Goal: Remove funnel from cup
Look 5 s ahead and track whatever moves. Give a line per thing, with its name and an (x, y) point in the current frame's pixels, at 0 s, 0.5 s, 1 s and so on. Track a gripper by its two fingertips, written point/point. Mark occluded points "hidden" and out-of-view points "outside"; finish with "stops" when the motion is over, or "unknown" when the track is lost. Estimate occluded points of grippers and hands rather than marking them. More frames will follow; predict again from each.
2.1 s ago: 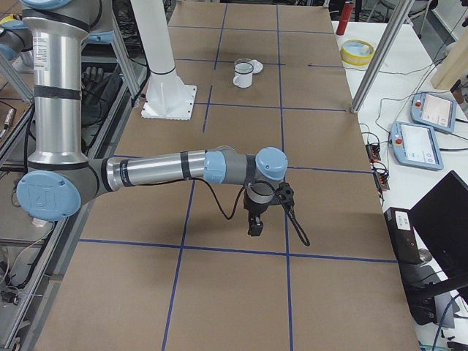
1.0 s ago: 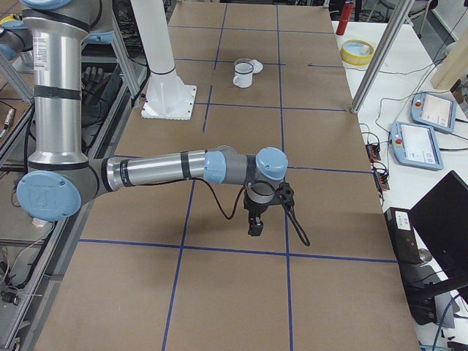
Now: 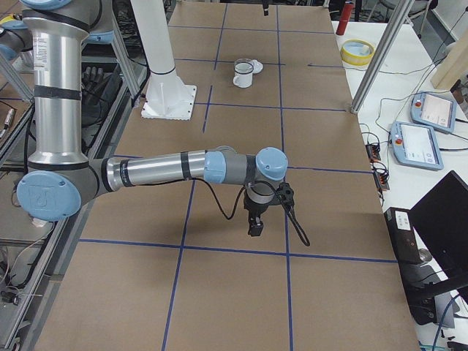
clear glass funnel: (244, 67) (244, 67) (244, 67) (244, 66) (244, 66) (248, 61) (262, 44) (276, 27) (285, 36) (292, 50) (298, 61)
robot's left gripper: (264, 11)/(265, 17) (255, 35)/(256, 44) (249, 54)/(249, 64) (248, 66)/(249, 76) (249, 70)/(249, 77) (247, 69)/(247, 69) (254, 42)/(254, 43) (276, 24)/(276, 24) (303, 23)/(304, 23) (307, 43)/(307, 43) (303, 56)/(303, 55)

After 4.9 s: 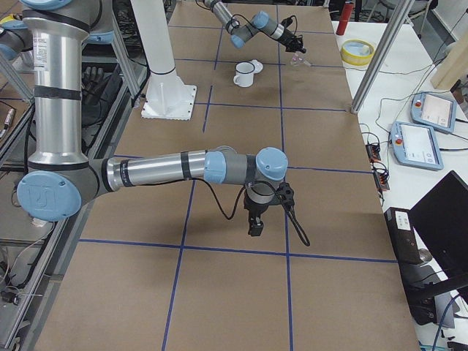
robot's left gripper: (303, 54)/(304, 54) (302, 58)/(302, 57) (300, 59)/(302, 58) (296, 61)/(302, 57) (291, 62)/(301, 57) (275, 53)/(284, 52) (265, 45)/(271, 50) (259, 50)/(262, 56) (254, 57)/(256, 64) stops

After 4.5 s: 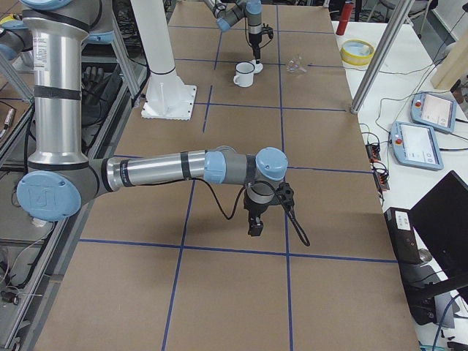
white lid with knob: (254, 67) (254, 67) (254, 67) (255, 60) (257, 49) (258, 38) (253, 47) (248, 58) (247, 60) stops
robot's left gripper: (254, 59)/(256, 66) (254, 60)/(256, 67) (254, 61)/(256, 67) (254, 63)/(255, 66) (254, 55)/(254, 58) (259, 35)/(260, 38) (252, 40)/(253, 43) (249, 55)/(250, 58) (248, 58)/(250, 61) stops

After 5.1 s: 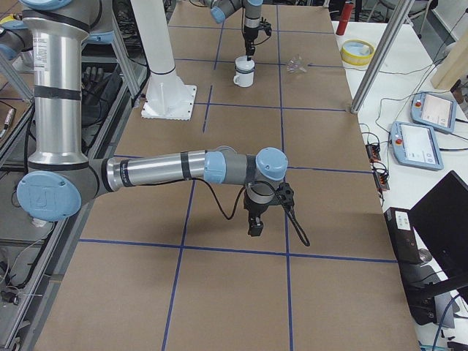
robot's left gripper: (246, 60)/(247, 63) (246, 60)/(248, 63) (247, 61)/(248, 64) (247, 57)/(250, 65) (250, 51)/(254, 59) (263, 36)/(267, 42) (277, 7)/(280, 16) outside outside outside outside

